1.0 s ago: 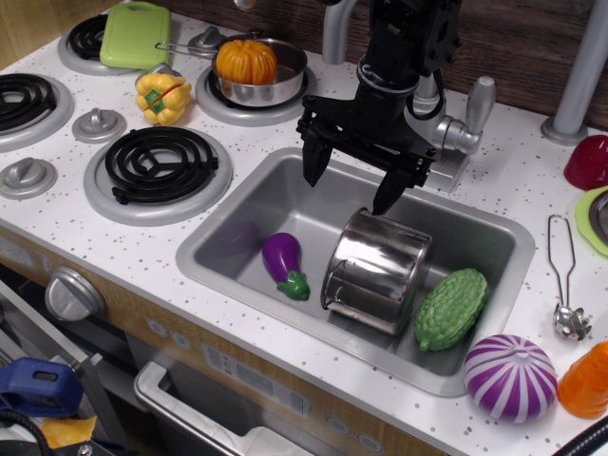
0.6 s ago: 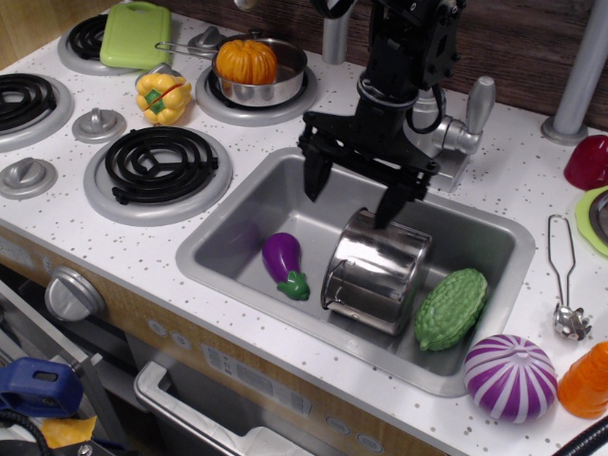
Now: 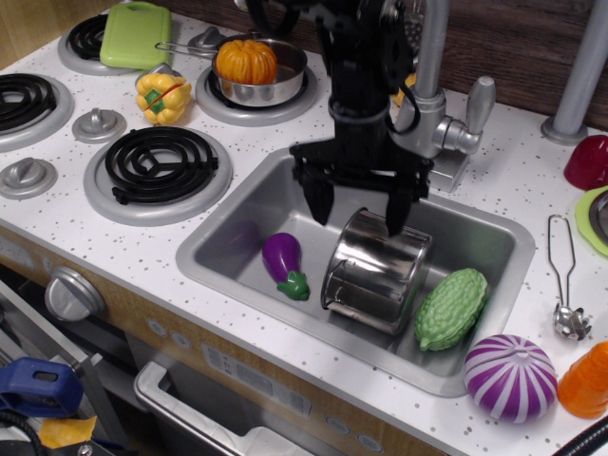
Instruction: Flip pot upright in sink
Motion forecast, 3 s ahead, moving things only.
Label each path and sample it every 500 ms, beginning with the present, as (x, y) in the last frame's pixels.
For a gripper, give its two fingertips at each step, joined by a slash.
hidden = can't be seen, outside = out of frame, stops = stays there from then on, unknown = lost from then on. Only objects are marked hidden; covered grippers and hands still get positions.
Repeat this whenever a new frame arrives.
steel pot: (376, 272) (375, 273) (373, 275) (368, 283) (365, 287) (370, 277) (384, 259)
black robot gripper: (322, 224)/(393, 236) (323, 228)/(390, 231) (325, 233)/(388, 226) (350, 237)/(393, 233) (374, 237)/(391, 236) (383, 228)/(398, 225) (384, 205)/(399, 203)

